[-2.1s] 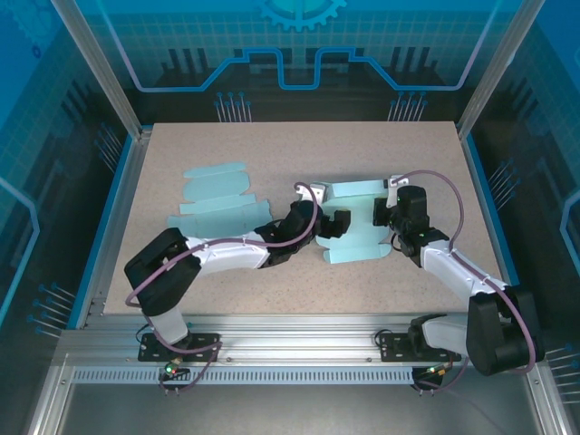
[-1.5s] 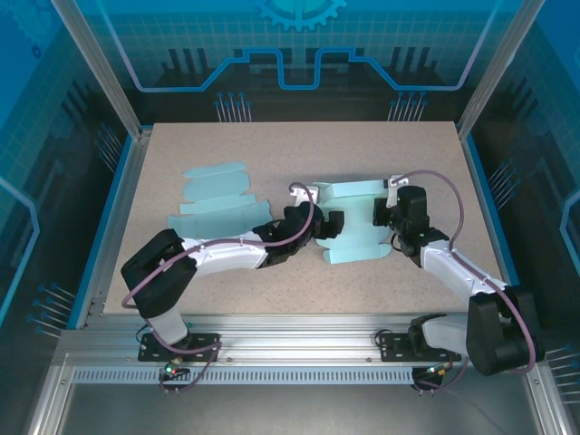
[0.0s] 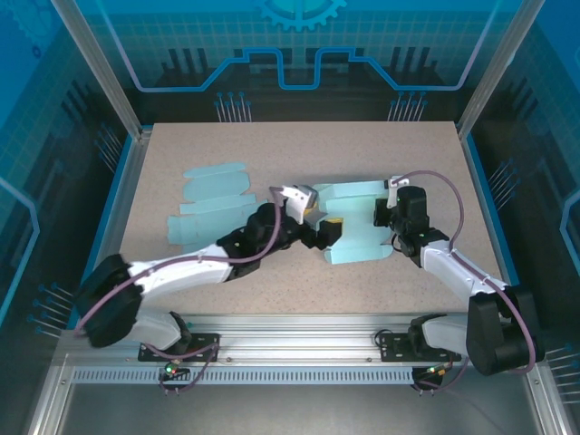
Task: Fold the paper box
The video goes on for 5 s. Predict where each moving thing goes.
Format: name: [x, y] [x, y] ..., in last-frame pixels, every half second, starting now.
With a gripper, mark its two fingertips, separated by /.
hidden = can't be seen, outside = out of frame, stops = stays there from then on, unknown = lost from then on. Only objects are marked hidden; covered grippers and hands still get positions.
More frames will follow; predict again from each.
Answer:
light blue paper box: [355, 220] [353, 224] [353, 224] [356, 224] [356, 224] [353, 220] [350, 215] [349, 213] [347, 211] [342, 206] [341, 208]
robot's left gripper: [316, 204]/[342, 220] [258, 179]/[288, 184] [273, 189]/[301, 196] [295, 198]/[319, 212] [304, 202]/[325, 219] [319, 197]/[333, 211] [322, 187]/[333, 196] [324, 183]/[331, 188] [319, 177]/[326, 180] [312, 170]/[319, 171] [306, 167]/[322, 169]

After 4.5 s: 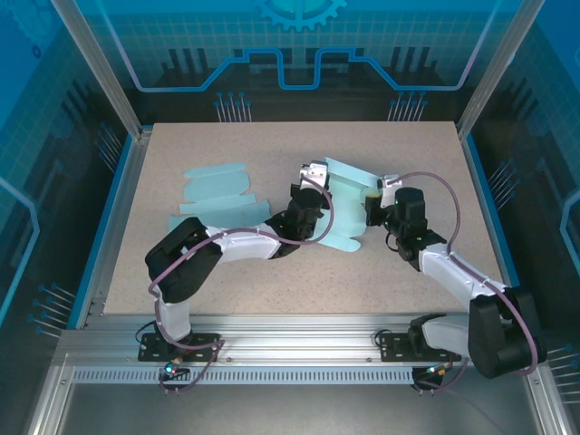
light blue paper box: [342, 206] [341, 208] [340, 209] [340, 210] [340, 208] [339, 205] [330, 201] [331, 214] [331, 219] [330, 246] [337, 243]
robot's left gripper: [312, 170]/[319, 171] [306, 167]/[322, 169] [308, 177]/[324, 182] [313, 173]/[326, 178] [316, 173]/[325, 178] [318, 165]/[322, 166] [315, 150]/[319, 151] [301, 166]/[321, 174] [301, 188]/[330, 201] [261, 186]/[292, 187] [252, 199]/[280, 197]
robot's right gripper: [369, 198]/[371, 197] [370, 197]/[372, 197] [370, 199]/[372, 199] [370, 198]/[372, 198] [370, 197]/[371, 197] [370, 198]/[371, 198] [361, 196]/[363, 196] [362, 205]/[364, 205] [364, 208]/[365, 208] [354, 228]/[355, 228] [351, 228]/[353, 227]

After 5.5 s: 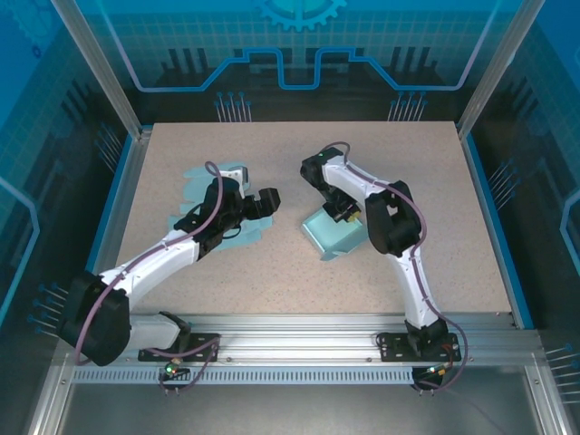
light blue paper box: [337, 229] [333, 220] [331, 221] [331, 221] [331, 221] [336, 223] [350, 229] [357, 229] [358, 228] [358, 228] [348, 224]
robot's left gripper: [247, 199]/[274, 194] [247, 200]/[274, 195] [247, 200]/[274, 195] [251, 202]/[279, 201] [268, 195]/[293, 202] [276, 210]/[298, 220] [301, 239]/[324, 249] [311, 214]/[332, 228] [325, 200]/[340, 217] [325, 206]/[336, 217] [316, 213]/[324, 219]
robot's right gripper: [354, 218]/[355, 217] [346, 215]/[355, 205] [327, 196]/[351, 174] [359, 192]/[396, 182] [395, 228]/[430, 240] [380, 236]/[411, 248] [392, 233]/[424, 247] [408, 233]/[440, 251] [417, 231]/[449, 250] [416, 232]/[448, 252] [406, 227]/[438, 245]

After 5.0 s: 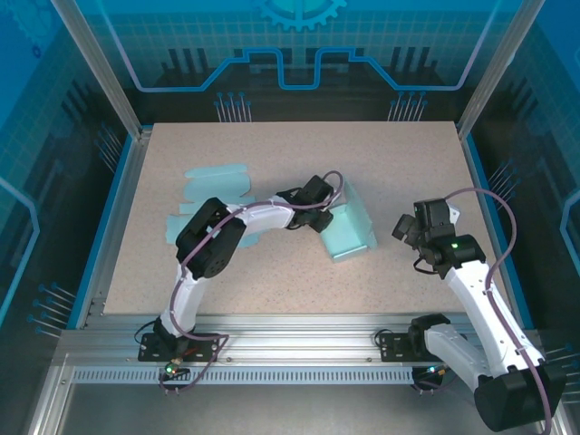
light blue paper box: [348, 224] [329, 196] [319, 197] [318, 197] [318, 197] [318, 197] [320, 197] [324, 197] [325, 200] [326, 205] [328, 215]
robot's left gripper: [317, 213]/[324, 219] [292, 217]/[294, 217] [288, 219]/[293, 219] [284, 198]/[300, 199] [268, 179]/[285, 183] [279, 174]/[294, 180] [286, 178]/[295, 181] [293, 181]/[297, 183] [298, 186]/[302, 186] [302, 195]/[306, 195] [304, 208]/[309, 208]
robot's right gripper: [406, 227]/[438, 245] [393, 224]/[425, 238] [378, 223]/[410, 232] [368, 207]/[399, 211] [358, 191]/[384, 191] [344, 182]/[367, 180] [342, 180]/[357, 178] [347, 183]/[355, 183] [345, 188]/[349, 188] [348, 194]/[351, 194] [352, 208]/[355, 208]

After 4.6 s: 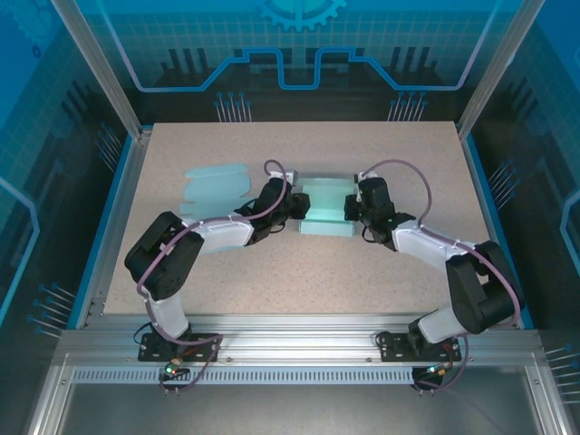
light blue paper box: [327, 207] [328, 218] [329, 228] [327, 230] [325, 230] [325, 230] [324, 230] stops
robot's left gripper: [302, 200]/[307, 200] [304, 210]/[310, 210] [304, 220]/[311, 221] [297, 238]/[305, 239] [288, 238]/[308, 243] [268, 229]/[295, 236] [264, 188]/[296, 191] [280, 208]/[309, 214] [280, 224]/[305, 228] stops
robot's right gripper: [349, 199]/[352, 199] [352, 212]/[355, 212] [354, 223]/[357, 223] [348, 239]/[355, 237] [349, 244]/[371, 240] [358, 239]/[390, 235] [348, 204]/[383, 206] [354, 222]/[387, 225] [354, 236]/[386, 239] stops

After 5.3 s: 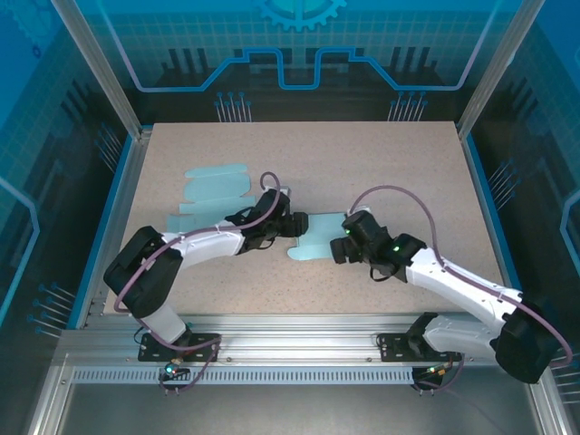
light blue paper box: [323, 235] [322, 234] [324, 230] [325, 223] [328, 215] [329, 212] [329, 211] [331, 208] [330, 206] hidden [322, 240]
robot's left gripper: [280, 220]/[302, 221] [265, 218]/[288, 215] [259, 222]/[282, 218] [258, 220]/[281, 216] [257, 219]/[280, 215] [250, 216]/[274, 211] [249, 218]/[272, 214] [246, 218]/[270, 214] [245, 218]/[269, 214] [232, 204]/[257, 202] [245, 204]/[268, 206]
robot's right gripper: [340, 244]/[371, 236] [320, 262]/[340, 238] [323, 256]/[338, 233] [321, 245]/[331, 231] [322, 235]/[326, 230] [319, 234]/[327, 222] [320, 243]/[330, 225] [329, 227]/[334, 218] [330, 218]/[330, 217] [325, 223]/[325, 222] [326, 240]/[326, 239]

